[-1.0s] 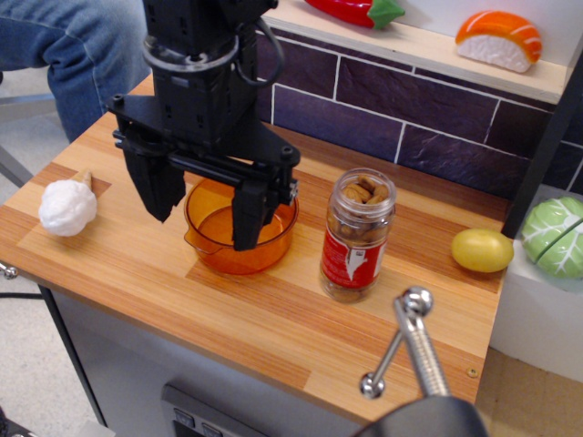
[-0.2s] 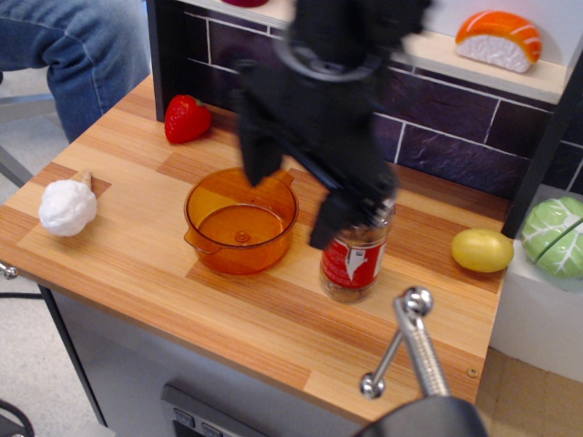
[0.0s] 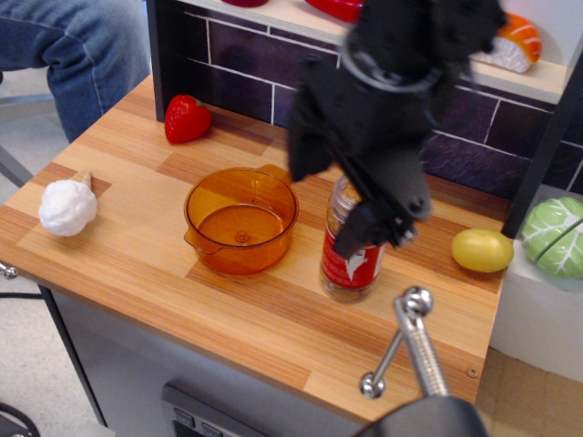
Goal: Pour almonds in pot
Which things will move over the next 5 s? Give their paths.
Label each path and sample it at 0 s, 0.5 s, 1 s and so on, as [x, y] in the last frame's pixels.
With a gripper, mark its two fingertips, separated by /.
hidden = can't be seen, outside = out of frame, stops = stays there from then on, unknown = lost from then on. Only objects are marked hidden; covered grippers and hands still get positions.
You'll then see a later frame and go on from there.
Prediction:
clear almond jar with red label: [355, 239] [355, 239] [351, 237] [349, 235] [343, 230] [346, 212] [357, 185] [362, 158] [341, 127] [313, 131] [300, 123]
brown almonds: [356, 235] [356, 235] [352, 233] [350, 231] [344, 227] [345, 208] [355, 182] [358, 155] [333, 127] [301, 140] [278, 159]
black robot gripper: [298, 179]/[341, 256] [375, 185]/[379, 263] [394, 200]/[392, 265] [380, 195]/[375, 256] [358, 191]/[348, 250] [351, 181]/[345, 239] [357, 162]/[363, 216] [358, 143]/[375, 192] [346, 118]/[360, 159] [311, 120]/[338, 162] [294, 108]/[324, 148]

